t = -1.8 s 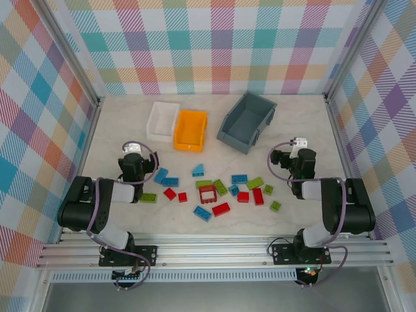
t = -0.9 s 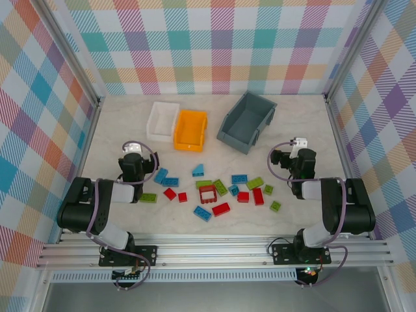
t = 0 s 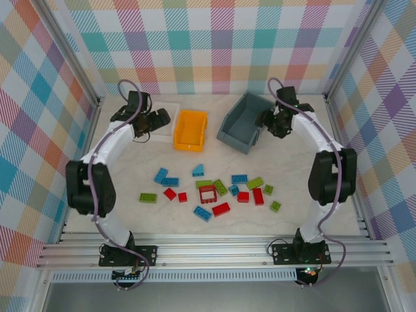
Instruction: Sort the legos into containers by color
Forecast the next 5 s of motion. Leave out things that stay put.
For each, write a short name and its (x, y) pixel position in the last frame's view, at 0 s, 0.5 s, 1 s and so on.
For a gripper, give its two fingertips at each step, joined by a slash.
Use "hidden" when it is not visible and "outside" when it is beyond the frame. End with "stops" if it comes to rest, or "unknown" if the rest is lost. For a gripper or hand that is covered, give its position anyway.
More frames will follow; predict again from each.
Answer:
white plastic bin: (163, 122) (164, 122) (165, 123) (170, 126) (175, 128) stops
orange plastic bin: (190, 131) (190, 131) (191, 131) (198, 131) (203, 131) stops
large gray bin: (247, 122) (244, 124) (241, 126) stops
small green square brick: (276, 206) (276, 206) (276, 206) (276, 206) (276, 206) (276, 206) (276, 207) hidden (241, 135) (241, 142) hidden
robot's left gripper: (146, 127)/(164, 119) (161, 124)/(174, 118) (170, 129)/(182, 124) (185, 137)/(197, 132) (171, 127)/(188, 121) (207, 193)/(226, 199) (214, 204)/(234, 212) (207, 197)/(227, 203) (231, 159)/(255, 164) (214, 161)/(238, 165) (151, 169)/(171, 164)
robot's right gripper: (259, 124)/(272, 131) (258, 125)/(264, 128) (256, 126)/(259, 127) (253, 124)/(255, 124) (263, 123)/(277, 125) (277, 193)/(289, 201) (271, 201)/(281, 208) (265, 193)/(272, 196) (239, 134)/(245, 136) (235, 134)/(245, 137) (217, 133)/(231, 134)

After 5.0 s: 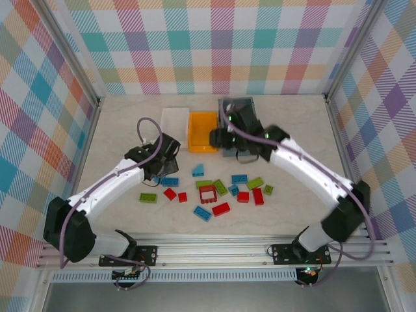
long blue brick: (161, 175) (161, 176) (162, 176) (166, 144) (175, 134) stops
robot's left gripper: (150, 170)/(170, 165) (151, 177)/(169, 175) (156, 176)/(165, 175) (161, 145)/(168, 144) (172, 132)/(178, 131) (167, 130)/(181, 129) (172, 131)/(188, 128) (206, 200)/(222, 203) (206, 201)/(222, 204) (169, 163)/(187, 159) (173, 160)/(190, 157)
robot's right gripper: (214, 137)/(228, 137) (189, 192)/(201, 187) (186, 195)/(197, 190) (181, 174)/(194, 167) (176, 160)/(191, 153) (186, 165)/(201, 159) (241, 177)/(254, 179) (253, 200)/(266, 201) (256, 199)/(263, 199) (206, 155)/(213, 155) (202, 141)/(209, 141)

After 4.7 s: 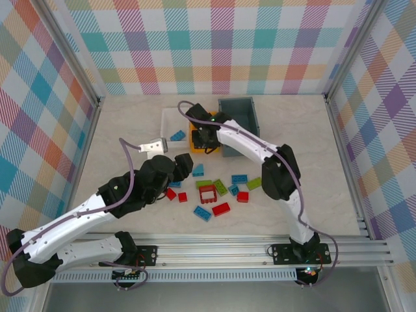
long blue brick: (173, 183) (173, 183) (173, 183) (173, 182) (174, 182) (175, 182) (176, 161) (177, 137) (179, 130) stops
robot's left gripper: (170, 160)/(187, 156) (173, 161)/(190, 157) (164, 165)/(180, 160) (160, 185)/(171, 174) (165, 187)/(174, 175) (169, 184)/(174, 176) (169, 144)/(174, 139) (170, 125)/(175, 122) (167, 127)/(180, 122) (201, 149)/(218, 149) (218, 191)/(235, 197)
robot's right gripper: (200, 144)/(206, 144) (199, 141)/(210, 141) (196, 133)/(207, 132) (200, 183)/(211, 175) (197, 188)/(208, 180) (196, 189)/(207, 181) (193, 170)/(205, 163) (192, 145)/(205, 142) (210, 149)/(224, 149) (261, 179)/(275, 184) (264, 190)/(276, 194)

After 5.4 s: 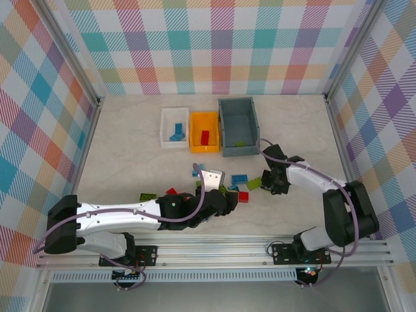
small green square brick: (268, 187) hidden (240, 141) (240, 142) (240, 142) (240, 142) hidden hidden hidden hidden hidden
red window frame brick: hidden (208, 194) (208, 194) (208, 194) (208, 194) (208, 194) (204, 149) (203, 119) (205, 124) (205, 131) (205, 133)
robot's left gripper: (217, 188)/(234, 193) (207, 157)/(225, 158) (207, 156)/(226, 157) (185, 167)/(201, 164) (192, 191)/(203, 189) (200, 195)/(201, 195) (198, 158)/(198, 158) (196, 119)/(196, 119) (198, 124)/(198, 124) (196, 130)/(201, 129) (176, 121)/(186, 117)
robot's right gripper: (265, 187)/(271, 189) (241, 144)/(247, 145) (236, 140)/(246, 141) (234, 133)/(245, 134) (229, 197)/(239, 193) (228, 198)/(237, 195) (223, 180)/(232, 177) (207, 151)/(219, 148) (211, 145)/(222, 144) (212, 147)/(224, 145) (215, 155)/(226, 152)

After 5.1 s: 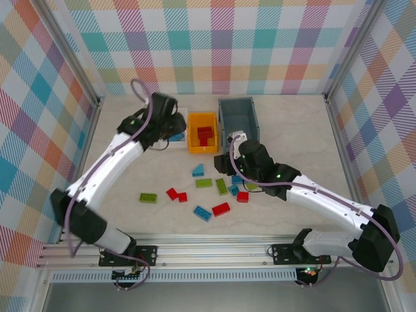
long green brick: (148, 198) (148, 198) (148, 198) (148, 198) (166, 173) (206, 140) (235, 139) (231, 141) stops
robot's left gripper: (169, 127)/(180, 123) (149, 176)/(159, 169) (119, 188)/(127, 178) (106, 197)/(113, 188) (108, 195)/(115, 186) (168, 171)/(176, 165) (195, 174)/(204, 170) (192, 171)/(201, 168) (182, 171)/(197, 166) (187, 168)/(206, 165) (191, 172)/(205, 171)
robot's right gripper: (215, 157)/(226, 154) (215, 172)/(226, 166) (165, 203)/(175, 189) (149, 206)/(156, 191) (152, 198)/(156, 192) (223, 129)/(230, 128) (230, 135)/(236, 136) (229, 131)/(239, 132) (225, 146)/(236, 144) (220, 197)/(236, 189) (219, 197)/(235, 188)

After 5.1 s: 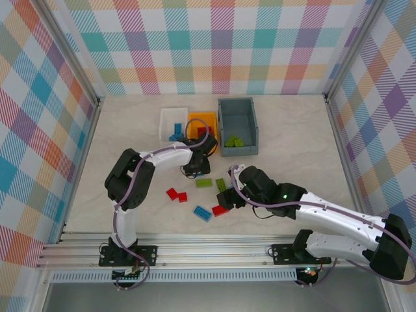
blue sloped brick: (198, 170) hidden hidden (172, 122) hidden hidden (172, 122) stops
long green brick: hidden hidden (255, 183) (255, 183) (255, 183) (255, 183) (255, 184) (255, 181) (251, 163) (248, 146) (247, 138)
robot's left gripper: (193, 172)/(203, 171) (183, 155)/(193, 154) (165, 122)/(174, 119) (166, 124)/(180, 119) (161, 118)/(174, 111) (198, 183)/(213, 183) (216, 190)/(231, 193) (214, 185)/(229, 189) (203, 170)/(220, 171) (216, 161)/(234, 163) (214, 164)/(232, 166)
robot's right gripper: (219, 196)/(234, 188) (210, 188)/(225, 180) (177, 146)/(194, 139) (175, 137)/(192, 133) (203, 149)/(219, 146) (252, 172)/(271, 177) (252, 177)/(262, 188) (257, 178)/(261, 182) (241, 124)/(247, 125) (244, 131)/(249, 131) (240, 128)/(252, 128)

